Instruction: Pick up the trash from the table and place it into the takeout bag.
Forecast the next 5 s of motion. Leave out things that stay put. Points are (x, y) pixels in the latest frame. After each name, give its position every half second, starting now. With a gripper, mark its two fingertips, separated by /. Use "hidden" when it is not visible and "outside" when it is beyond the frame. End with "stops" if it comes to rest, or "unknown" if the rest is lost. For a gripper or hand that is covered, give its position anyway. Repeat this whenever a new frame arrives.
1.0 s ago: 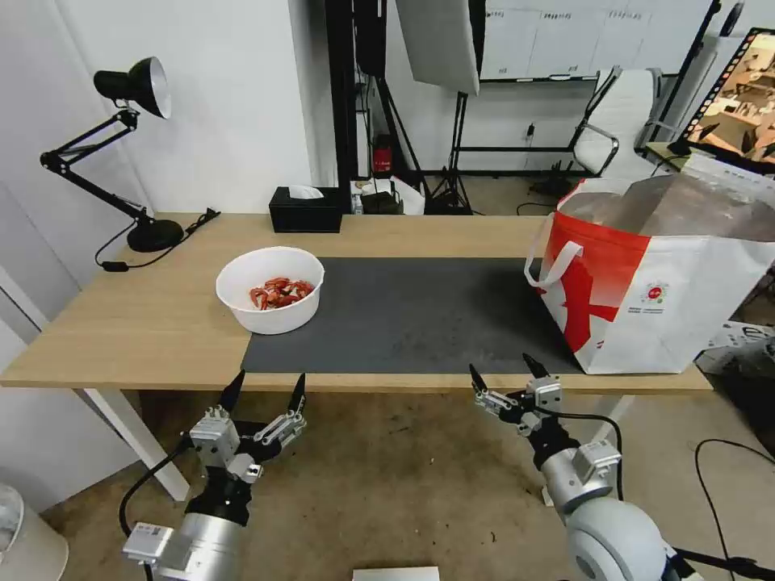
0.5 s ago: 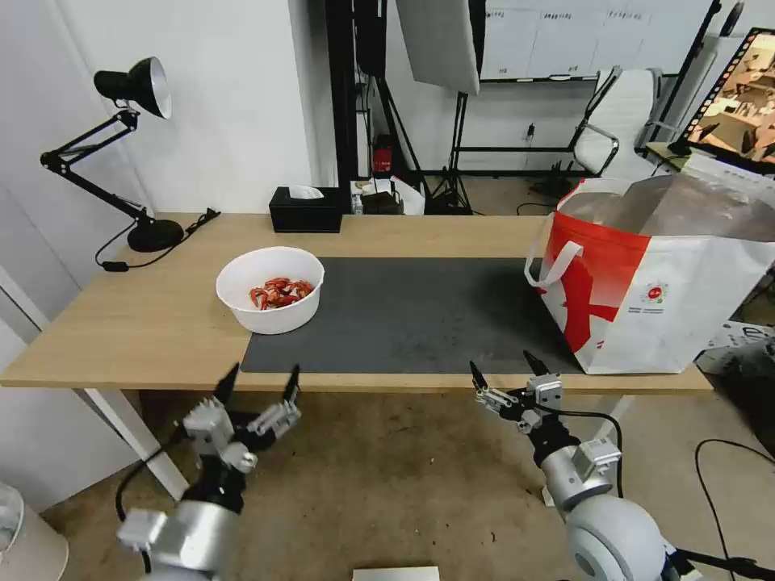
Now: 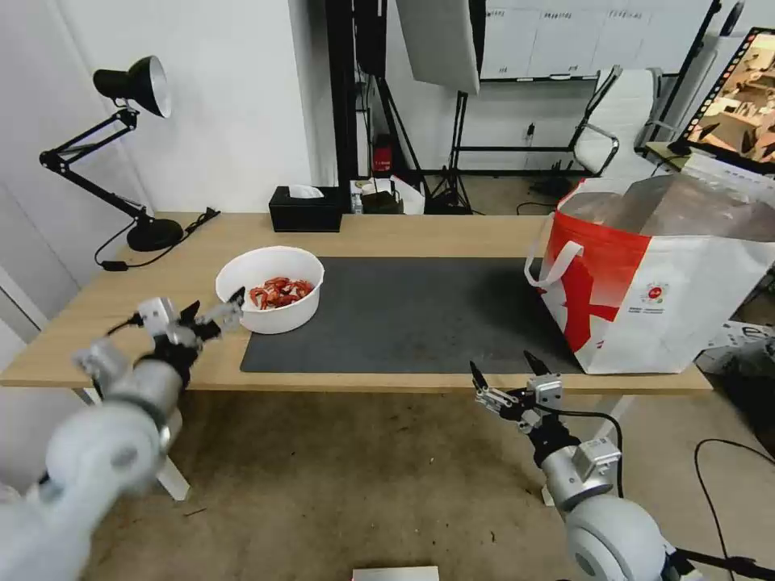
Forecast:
white plastic bowl with crayfish shells: (270, 290) (270, 290) (270, 290) (276, 290) (285, 290) (323, 262) (420, 191) (517, 120) (628, 108) (651, 116) (641, 139)
robot's left gripper: (196, 304)/(243, 288) (198, 310)/(238, 288) (213, 318)/(247, 292) (228, 309)/(242, 298) (242, 308)/(242, 308) (245, 283)/(245, 283) (310, 200)/(310, 200) (439, 126)/(439, 126) (543, 111)/(544, 111) (562, 119)/(562, 119) (565, 122)/(565, 122)

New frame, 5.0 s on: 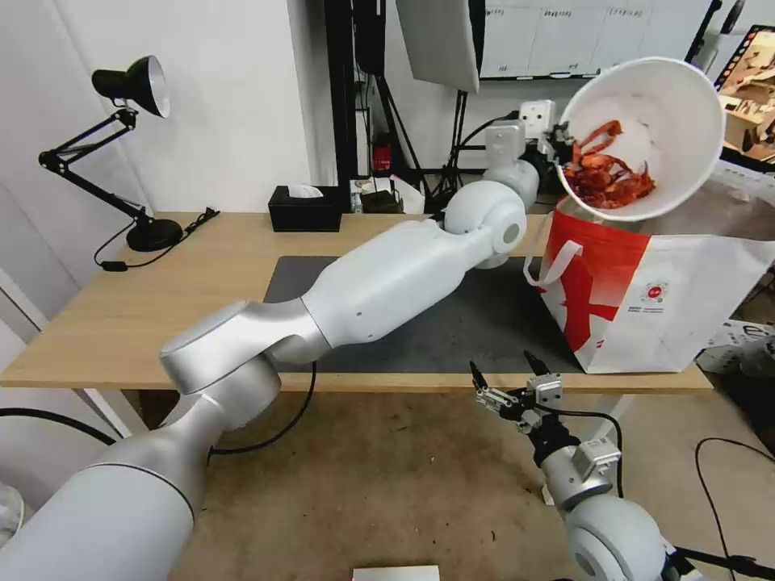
white plastic bowl with crayfish shells: (641, 139) (652, 177) (658, 218) (641, 251) (614, 254) stops
robot's left gripper: (565, 122)/(565, 122) (598, 147)/(598, 147) (595, 183)/(595, 183) (584, 208)/(591, 211) (566, 199)/(605, 214) (528, 125)/(592, 137) (462, 188)/(519, 199) (309, 247)/(361, 256) (237, 301)/(298, 306) (218, 349)/(282, 347) (213, 351)/(277, 347)

